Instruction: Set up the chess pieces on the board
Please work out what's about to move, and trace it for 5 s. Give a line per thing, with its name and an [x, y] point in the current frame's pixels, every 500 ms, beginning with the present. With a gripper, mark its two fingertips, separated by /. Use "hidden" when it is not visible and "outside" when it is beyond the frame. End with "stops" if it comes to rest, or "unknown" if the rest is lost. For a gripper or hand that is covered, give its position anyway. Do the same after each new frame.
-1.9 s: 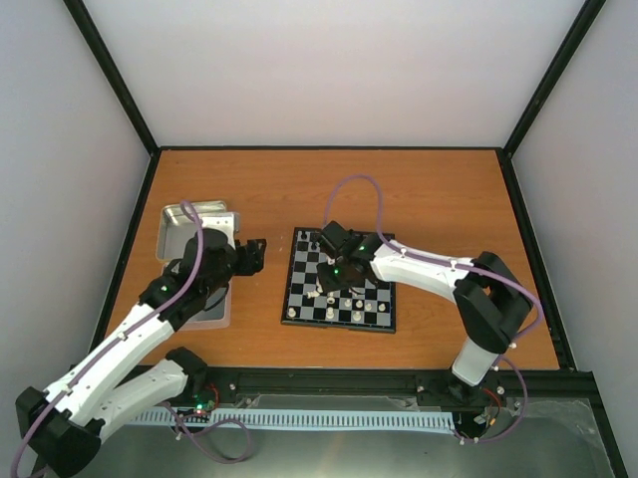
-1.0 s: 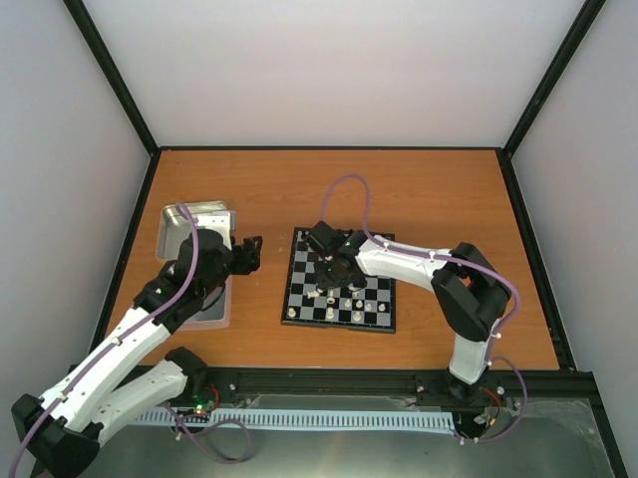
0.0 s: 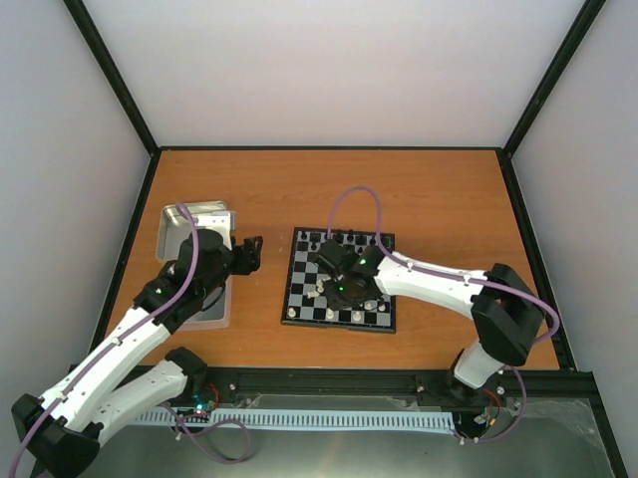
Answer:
white pawn: [319, 290] hidden hidden [319, 290] hidden hidden hidden hidden hidden hidden [306, 301]
left gripper: [261, 237]/[256, 242] [252, 235]/[246, 239] [234, 231]/[227, 235] [230, 231]/[223, 235] [232, 231]/[224, 235] stops
right gripper: [333, 307]/[330, 301] [297, 306]/[293, 300] [290, 305]/[285, 298] [301, 294]/[296, 286] [312, 287]/[307, 280] [314, 292]/[310, 284] [314, 294]/[310, 288] [312, 296]/[308, 290] [303, 310]/[299, 304] [301, 308]/[297, 301] [310, 291]/[306, 283]

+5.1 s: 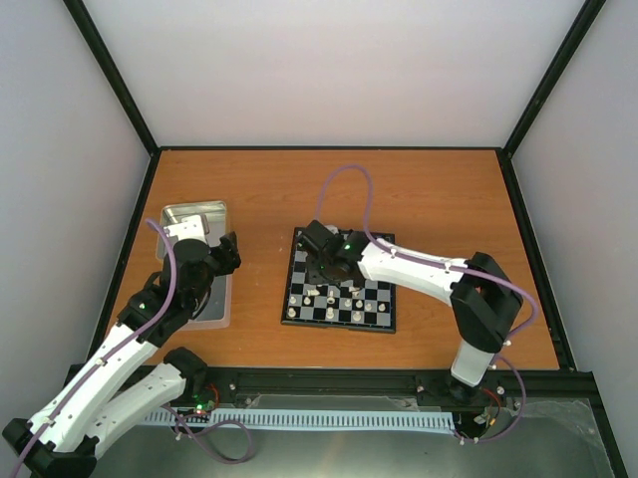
white rook: hidden hidden hidden hidden hidden [319, 256] hidden hidden hidden [303, 250] [304, 240]
left gripper: [235, 232]/[227, 236] [251, 237]/[245, 241] [255, 238]/[249, 242] [256, 239]/[250, 243] [257, 239]/[251, 243] [287, 248]/[286, 252] [303, 253]/[302, 258] [306, 257]/[305, 262] [304, 258]/[303, 263] [304, 243]/[301, 249] [304, 232]/[302, 238]
right gripper: [314, 284]/[310, 276] [320, 279]/[316, 271] [322, 274]/[318, 267] [324, 270]/[319, 263] [326, 267]/[321, 260] [320, 261]/[322, 255] [309, 264]/[309, 258] [305, 267]/[305, 261] [307, 265]/[307, 259] [306, 254]/[307, 249] [305, 244]/[307, 239]

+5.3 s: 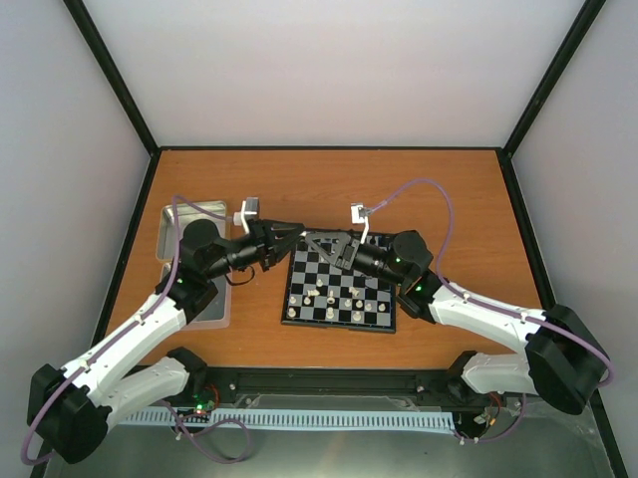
white rook: [304, 234] [305, 233] [345, 261] hidden hidden hidden hidden [384, 321] stops
left gripper: [304, 226]/[302, 232] [301, 223]/[295, 245] [266, 228]/[266, 236] [262, 227]/[258, 233] [263, 227]/[258, 233] [263, 224]/[259, 230] [264, 221]/[259, 226] [264, 218]/[260, 223] [265, 210]/[265, 216] stops
right gripper: [305, 239]/[307, 234] [307, 240]/[309, 234] [347, 266]/[349, 259] [385, 316]/[380, 313] [379, 321]/[373, 318] [380, 316]/[373, 313] [382, 310]/[375, 307] [384, 304]/[377, 301] [377, 281]/[371, 276] [373, 270]/[365, 263] [370, 263]/[361, 254]

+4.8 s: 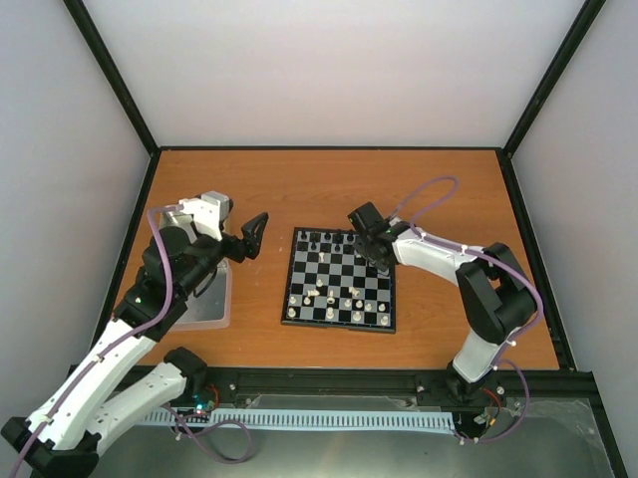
tall white chess piece: hidden hidden [363, 263] [364, 268] [360, 261] [355, 267] [353, 272] [350, 274] [330, 285] [313, 310] [307, 316]
left gripper: [266, 212]/[267, 217] [265, 213]/[266, 217] [263, 213]/[264, 217] [263, 213]/[264, 218] [294, 233]/[290, 243] [335, 263]/[331, 272] [352, 274]/[349, 282] [347, 274]/[346, 280] [327, 282]/[325, 289] [314, 306]/[309, 312] [310, 312]/[302, 315]
right gripper: [370, 263]/[361, 254] [369, 264]/[361, 256] [368, 265]/[362, 258] [370, 270]/[364, 264] [364, 263]/[361, 257] [359, 267]/[357, 261] [357, 274]/[355, 267] [357, 278]/[353, 268] [364, 270]/[358, 259] [374, 269]/[369, 258] [376, 271]/[371, 261]

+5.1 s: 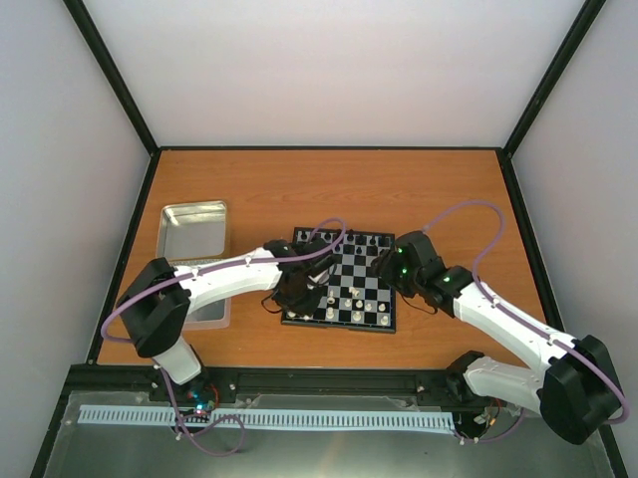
tall white chess piece: [306, 317] [305, 316] [306, 316] hidden hidden hidden hidden hidden hidden [347, 316] [347, 316]
left gripper: [310, 313]/[301, 315] [311, 313]/[300, 312] [310, 313]/[301, 314] [316, 303]/[308, 304] [317, 299]/[308, 300] [317, 295]/[309, 296] [318, 291]/[309, 291] [318, 288]/[309, 287] stops
right gripper: [376, 272]/[371, 262] [372, 276]/[367, 267] [373, 276]/[368, 267] [378, 276]/[373, 266] [383, 278]/[378, 268] [388, 279]/[384, 271] [393, 281]/[389, 273] [398, 283]/[394, 275] [403, 285]/[400, 278] stops

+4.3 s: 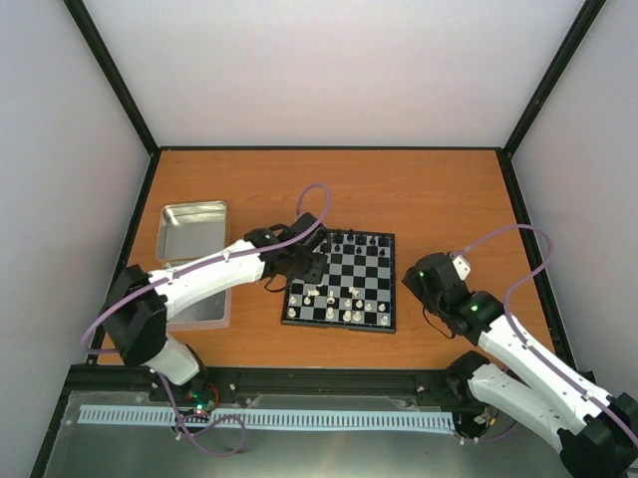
left gripper: [319, 282]/[310, 281] [321, 285]/[313, 284] [323, 289]/[315, 287] [323, 289]/[315, 287] [325, 295]/[317, 293] [327, 294]/[320, 292] [327, 298]/[320, 296] [325, 302]/[318, 300] [323, 307]/[316, 305] [323, 300]/[315, 298] [317, 287]/[309, 287]
right gripper: [406, 286]/[403, 279] [404, 286]/[401, 279] [403, 286]/[400, 279] [404, 286]/[401, 279] [405, 286]/[402, 279] [405, 286]/[402, 279] [404, 286]/[401, 279] [403, 286]/[400, 279] [402, 286]/[399, 279] [395, 285]/[392, 277] [382, 283]/[379, 274]

